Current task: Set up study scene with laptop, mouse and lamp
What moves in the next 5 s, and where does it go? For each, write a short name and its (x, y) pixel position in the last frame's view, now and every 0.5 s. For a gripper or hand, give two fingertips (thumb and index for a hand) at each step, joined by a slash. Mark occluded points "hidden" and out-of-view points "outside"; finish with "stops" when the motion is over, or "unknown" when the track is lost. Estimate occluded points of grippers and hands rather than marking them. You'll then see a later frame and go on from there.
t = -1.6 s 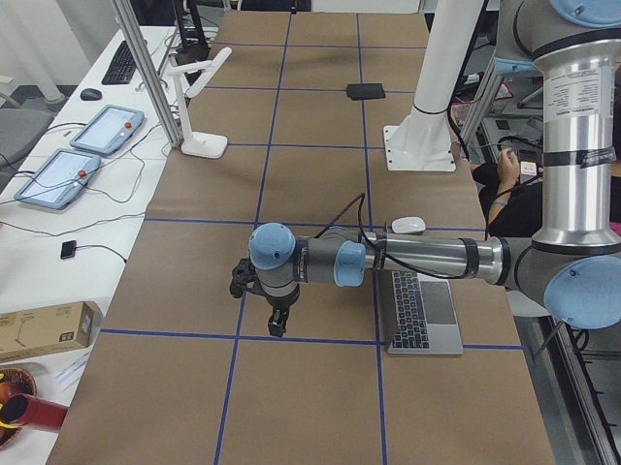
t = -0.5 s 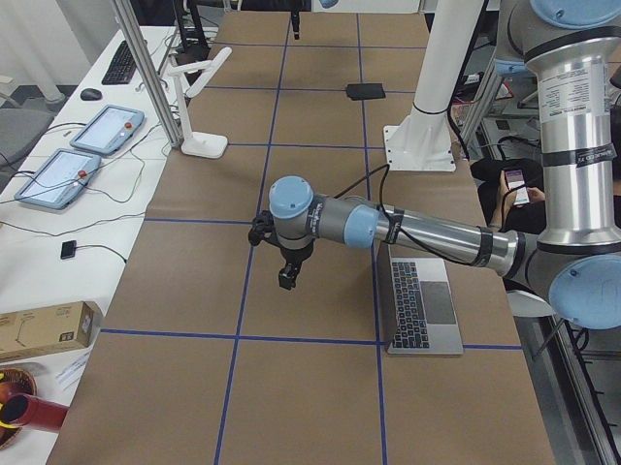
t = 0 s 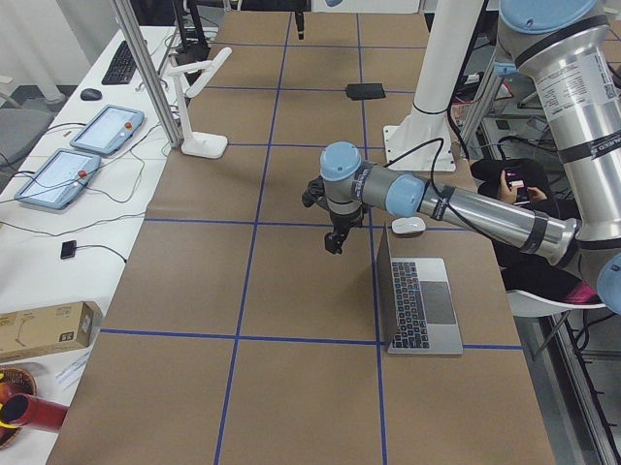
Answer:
grey open laptop: (416, 300) (416, 300) (416, 300) (416, 300) (416, 300) (416, 300) (416, 301) (416, 301) (412, 298) (407, 293) (401, 288)
robot's left gripper: (338, 252)/(356, 228) (360, 242)/(380, 219) (373, 247)/(395, 225) (375, 251)/(401, 232) (372, 256)/(399, 242) (374, 253)/(394, 244) (373, 248)/(384, 244) (373, 250)/(379, 248) (375, 248)/(377, 248) (373, 245)/(375, 245) (360, 243)/(362, 243)

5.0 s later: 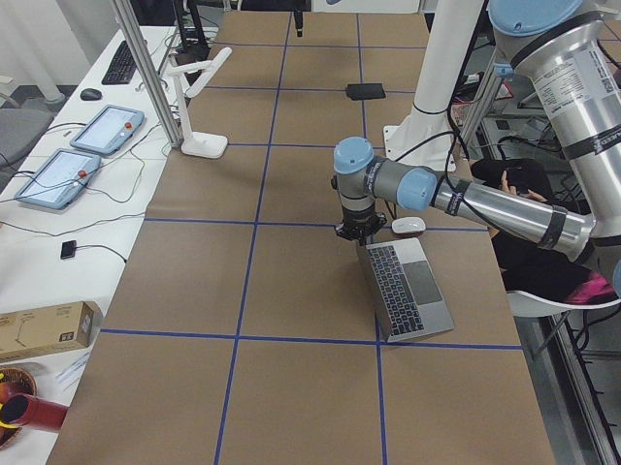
grey open laptop: (403, 289) (371, 271) (340, 254) (310, 237) (305, 221) (300, 205) (295, 191) (286, 187) (276, 184) stops
robot's left gripper: (361, 243)/(363, 243) (330, 235)/(332, 235) (297, 207)/(298, 206) (279, 183)/(281, 183) (278, 160)/(280, 160) (279, 139)/(281, 140) (266, 129)/(268, 129) (259, 126)/(260, 126) (255, 133)/(257, 133) stops

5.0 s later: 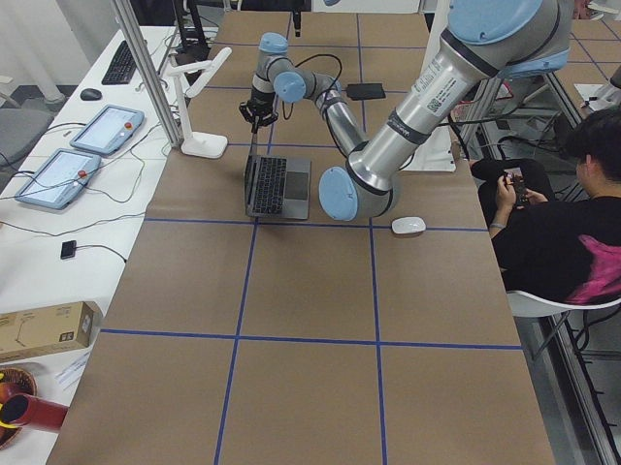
robot's left gripper: (253, 131)/(257, 132) (246, 120)/(268, 127) (261, 134)/(286, 139) (306, 173)/(328, 160) (338, 201)/(342, 180) (358, 212)/(353, 192) (363, 211)/(358, 191) (364, 207)/(359, 186) stops
robot's right gripper: (299, 35)/(298, 26) (299, 35)/(298, 26) (297, 33)/(296, 25) (309, 44)/(307, 36) (336, 72)/(331, 63) (356, 74)/(350, 65) (364, 75)/(358, 69) (366, 78)/(360, 72) (371, 81)/(365, 75) stops

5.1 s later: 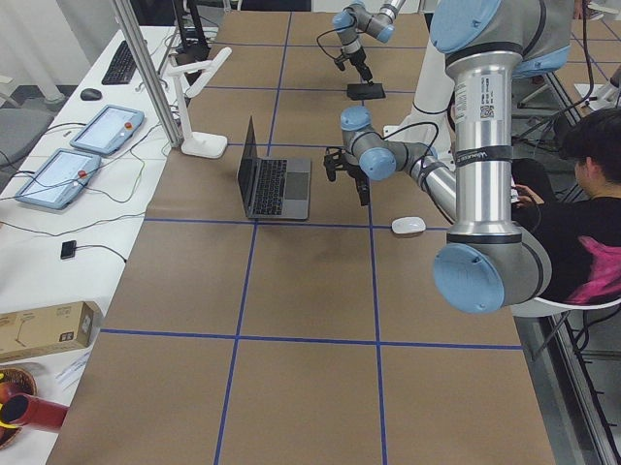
black mouse pad: (366, 91) (366, 91) (366, 91) (364, 92) (355, 87) (342, 84) (316, 85) (289, 87) (276, 91) (281, 104) (291, 126)
robot's left gripper: (364, 204)/(359, 184) (364, 204)/(359, 184) (364, 204)/(359, 183) (366, 204)/(361, 184) (366, 203)/(361, 183) (368, 204)/(363, 183) (373, 211)/(367, 190) (376, 216)/(367, 196) (376, 219)/(367, 199) stops
robot's right gripper: (372, 84)/(367, 79) (372, 85)/(368, 80) (372, 84)/(369, 81) (369, 83)/(369, 83) (363, 78)/(362, 78) (345, 68)/(345, 68) (318, 63)/(318, 62) (291, 73)/(291, 73) (282, 84)/(282, 83) (289, 79)/(289, 78) (293, 77)/(291, 74)

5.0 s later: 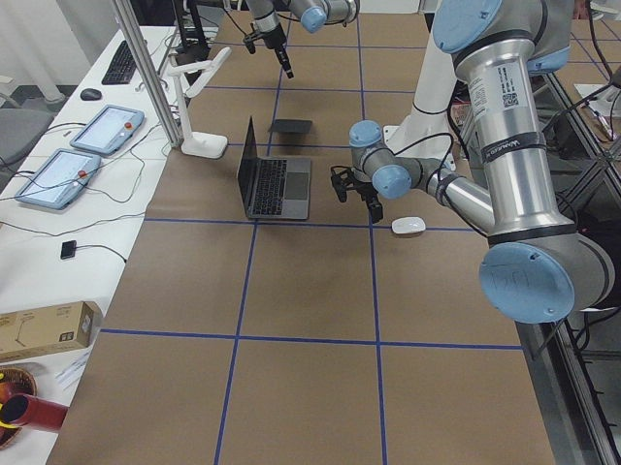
robot's left gripper: (375, 222)/(365, 201) (382, 223)/(373, 203) (398, 223)/(390, 203) (405, 230)/(397, 210) (407, 232)/(399, 213) (412, 232)/(405, 212) (413, 235)/(407, 216) (414, 234)/(409, 217) (415, 233)/(410, 218) (414, 232)/(410, 218) (413, 227)/(409, 213)
robot's right gripper: (293, 77)/(291, 74) (303, 68)/(296, 59) stops

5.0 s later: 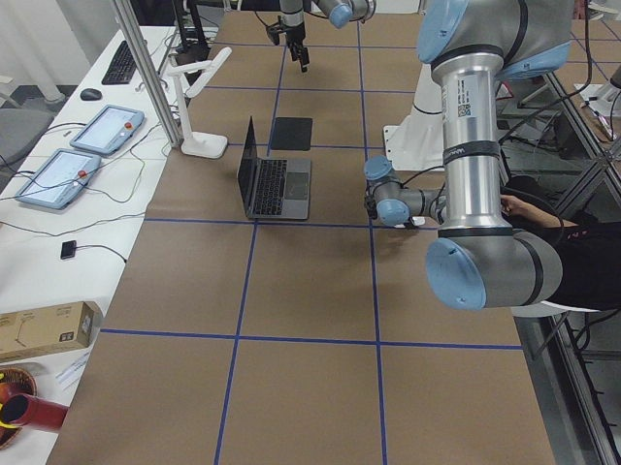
white computer mouse: (408, 221) (389, 206) (371, 190) (349, 167) (326, 142) (308, 124) (298, 120) (294, 123) (290, 126) (285, 131) (286, 136)
human hand on the right: (502, 197)/(502, 206) (494, 196)/(495, 205) (486, 195)/(488, 205) (490, 196)/(491, 205) (496, 197)/(495, 205) stops
robot's left gripper: (414, 227)/(410, 213) (402, 219)/(398, 205) (378, 199)/(375, 185) (352, 173)/(351, 159) (327, 149)/(327, 136) (311, 133)/(312, 120) (300, 126)/(302, 114) (296, 129)/(297, 118) (292, 135)/(293, 124) (288, 139)/(289, 128) (288, 141)/(289, 131)
robot's right gripper: (304, 71)/(295, 61) (305, 70)/(296, 60) (303, 68)/(295, 57) (303, 67)/(295, 57) (301, 62)/(294, 52) (297, 56)/(292, 45) stops

